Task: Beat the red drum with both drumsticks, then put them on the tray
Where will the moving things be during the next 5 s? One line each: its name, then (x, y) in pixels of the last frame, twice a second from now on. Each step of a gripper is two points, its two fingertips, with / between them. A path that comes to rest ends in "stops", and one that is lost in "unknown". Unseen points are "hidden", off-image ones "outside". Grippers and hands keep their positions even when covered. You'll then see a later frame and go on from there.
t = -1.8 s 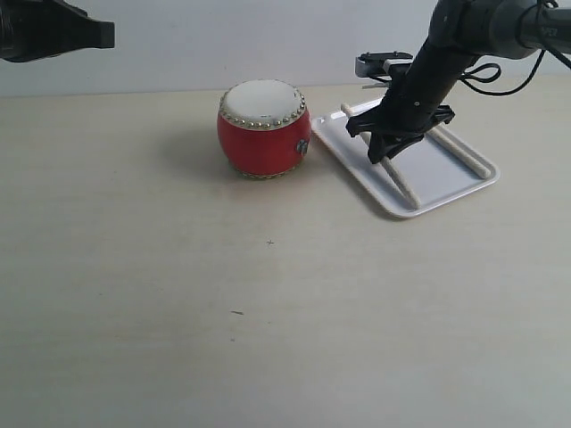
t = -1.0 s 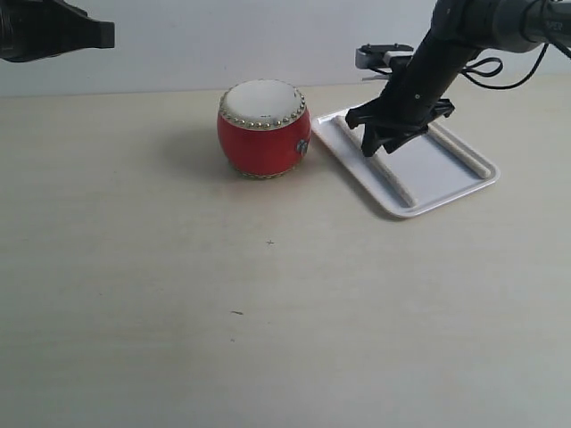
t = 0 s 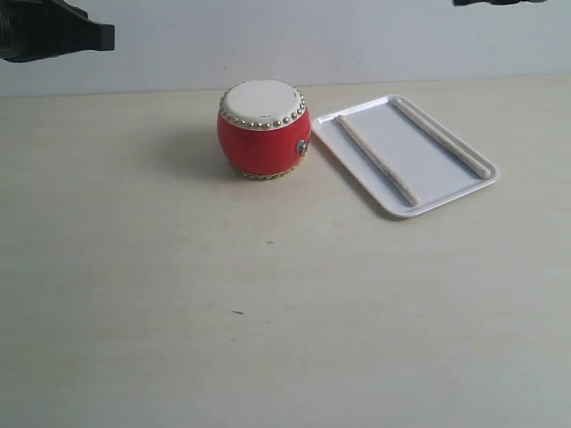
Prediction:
robot's left gripper: (85, 19)/(85, 19) (85, 19)/(85, 19) (85, 19)/(85, 19) outside outside outside outside outside outside outside outside

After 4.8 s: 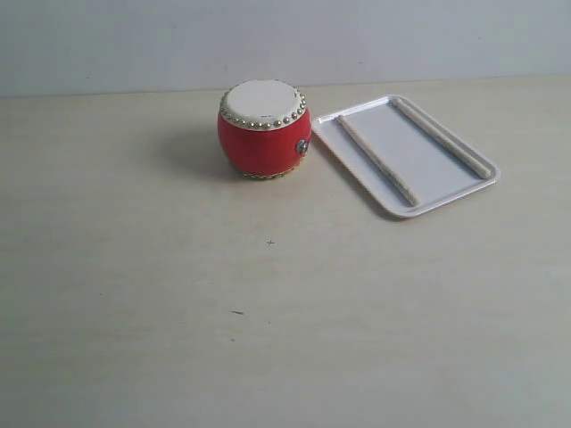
robot's right gripper: outside outside (515, 36)/(515, 35) (515, 109)/(515, 109) outside outside outside outside stops

